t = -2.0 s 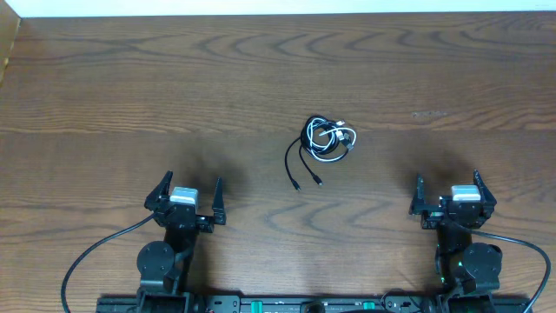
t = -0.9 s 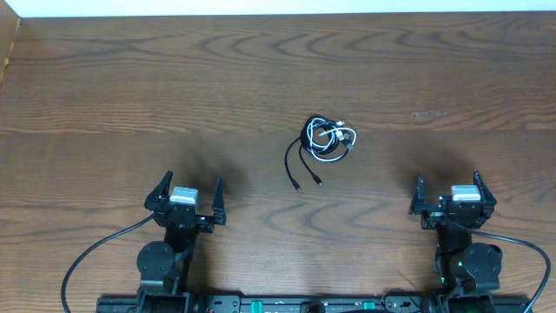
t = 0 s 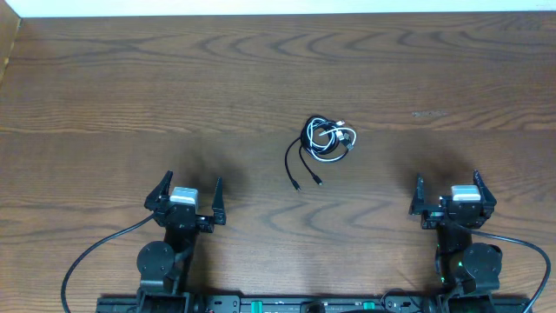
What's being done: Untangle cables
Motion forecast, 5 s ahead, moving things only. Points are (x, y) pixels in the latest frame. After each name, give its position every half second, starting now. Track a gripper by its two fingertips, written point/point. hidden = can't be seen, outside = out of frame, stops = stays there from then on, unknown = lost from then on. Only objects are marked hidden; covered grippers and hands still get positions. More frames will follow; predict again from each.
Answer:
white cable: (330, 138) (330, 138) (330, 138) (330, 138) (330, 138) (330, 138) (330, 138) (330, 138) (330, 141) (329, 146) (329, 152)
robot's left gripper: (173, 174)/(219, 181) (174, 176)/(220, 182) (176, 174)/(221, 180) (179, 164)/(224, 170) (187, 182)/(230, 180) (191, 161)/(233, 159) (219, 128)/(259, 127) (266, 107)/(301, 113) (292, 125)/(319, 132) (300, 138)/(319, 144) (309, 140)/(316, 142)
robot's right gripper: (420, 174)/(471, 173) (420, 173)/(472, 173) (422, 170)/(473, 171) (417, 155)/(466, 156) (404, 159)/(451, 157) (404, 151)/(451, 150) (401, 151)/(447, 149) (401, 151)/(447, 149) (401, 152)/(447, 150) (401, 155)/(447, 154) (396, 152)/(441, 150)

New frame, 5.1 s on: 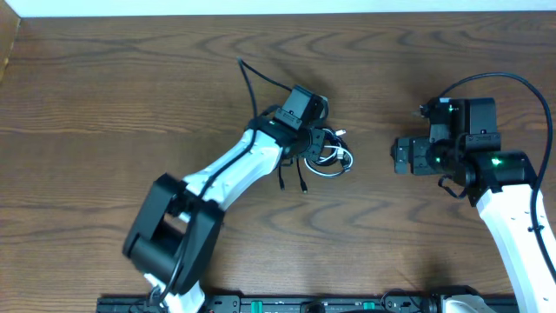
black cable: (316, 154) (316, 154) (316, 154) (316, 154) (321, 158) (327, 163) (331, 175) stops
white cable: (328, 153) (328, 153) (328, 153) (328, 153) (333, 157) (339, 163) (343, 177) (343, 177) (343, 177) (341, 180) (339, 181)
robot's left gripper: (313, 141)/(319, 143) (303, 144)/(321, 149) (304, 117)/(325, 123) (304, 132)/(324, 138) (310, 142)/(313, 143) (324, 149)/(326, 150) (329, 162)/(331, 163) stops
robot's right gripper: (392, 149)/(436, 146) (372, 135)/(411, 131) (363, 141)/(401, 140) (363, 143)/(400, 142) (363, 146)/(401, 145) (364, 141)/(401, 139) (356, 154)/(381, 152) (349, 165)/(354, 164) (350, 164)/(358, 163) (351, 161)/(355, 160) (353, 168)/(355, 168)

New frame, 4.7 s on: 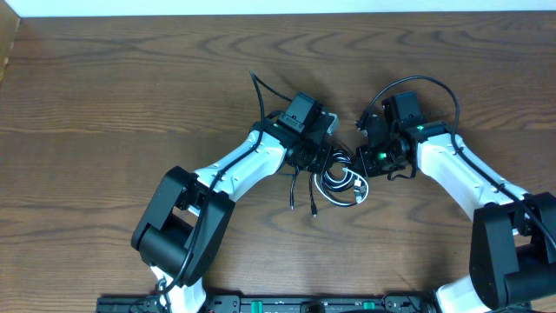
robot's left gripper: (329, 164)/(331, 165) (329, 164)/(331, 165) (324, 165)/(325, 165) (326, 166)/(328, 166) (330, 166)/(332, 167) (331, 166)/(332, 167) (331, 167)/(333, 167) (336, 167)/(337, 167) (339, 166)/(340, 167) (309, 164)/(310, 165) (307, 167)/(308, 167)
robot's right gripper: (352, 167)/(357, 166) (355, 168)/(355, 168) (353, 170)/(360, 169) (348, 171)/(356, 169) (349, 170)/(357, 168) (348, 171)/(353, 170) (350, 172)/(353, 171) (350, 172)/(355, 171) (354, 175)/(354, 175) (358, 178)/(358, 178) (380, 167)/(380, 167)

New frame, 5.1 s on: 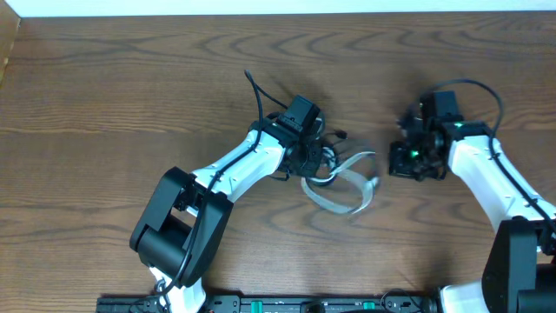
black cable: (328, 170) (325, 169) (328, 166) (332, 163) (335, 163) (336, 164) (337, 165) (336, 167) (333, 175) (331, 179) (331, 181)
white cable: (340, 180) (324, 178) (331, 172) (336, 171) (338, 170) (333, 165) (326, 159) (320, 156) (319, 164) (319, 174) (322, 180)
robot's left gripper: (308, 167)/(309, 168) (302, 166)/(303, 166) (323, 154)/(324, 154) (330, 148)/(331, 149) (331, 146)/(332, 146) (331, 146)/(332, 146) (312, 146)/(314, 146) (288, 132)/(289, 132) (298, 130)/(299, 130) (320, 141)/(321, 141) (323, 147)/(324, 147)
robot's right gripper: (393, 170)/(393, 170) (421, 173)/(427, 175) (367, 168)/(382, 167) (353, 166)/(366, 163) (354, 171)/(368, 171) (358, 187)/(358, 187) (375, 198)/(375, 198) (398, 201)/(398, 201) (378, 182)/(402, 189) (347, 168)/(368, 172) (337, 154)/(357, 155)

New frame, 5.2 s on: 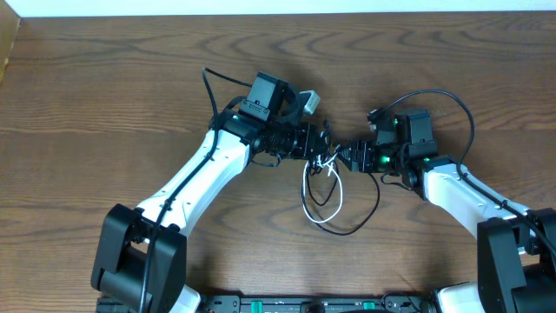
black cable: (332, 181) (343, 174) (341, 169) (336, 174) (330, 179) (332, 186) (334, 189) (341, 191) (352, 195) (358, 198) (359, 196)
white cable: (323, 182) (335, 176) (335, 168) (328, 173) (318, 180) (318, 184) (318, 186) (323, 187) (330, 190) (336, 193) (337, 190)
robot's left gripper: (326, 148)/(327, 148) (341, 140)/(342, 141) (337, 137)/(338, 137) (328, 141)/(329, 141) (316, 149)/(317, 149) (318, 149)/(326, 154) (290, 153)/(302, 158) (282, 155)/(296, 159) (322, 170)/(334, 176) (328, 181)/(340, 188) (338, 178)/(339, 179)
robot's right gripper: (337, 152)/(355, 153) (344, 155)/(356, 157) (379, 172)/(390, 177) (344, 169)/(362, 170) (343, 173)/(360, 173) (351, 175)/(370, 176) (352, 175)/(370, 176) (352, 176)/(370, 178) (371, 168)/(394, 173) (368, 156)/(391, 160) (369, 159)/(391, 163)

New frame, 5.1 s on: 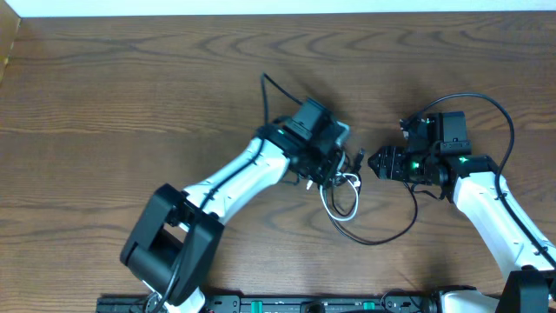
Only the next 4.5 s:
black cable: (360, 195) (335, 166) (334, 173) (334, 173) (334, 175) (340, 176) (367, 172) (360, 169) (338, 168) (330, 157)
white cable: (337, 189) (315, 156) (317, 170) (317, 170) (320, 173) (340, 179) (387, 183) (380, 182) (358, 178) (347, 160)
robot's left gripper: (334, 174)/(335, 174) (323, 136)/(325, 136) (325, 145)/(326, 145) (324, 145)/(326, 145) (325, 145)/(326, 145) (296, 150)/(297, 151) (239, 128)/(241, 127) (265, 134)/(275, 134) (304, 145)/(315, 149) (304, 147)/(317, 152)
robot's right gripper: (370, 161)/(393, 165) (371, 162)/(396, 166) (369, 159)/(396, 163) (343, 150)/(365, 150) (338, 155)/(344, 155) (397, 172)/(397, 172) (453, 181)/(453, 181) (377, 143)/(377, 143) (340, 150)/(340, 150) (332, 131)/(332, 130)

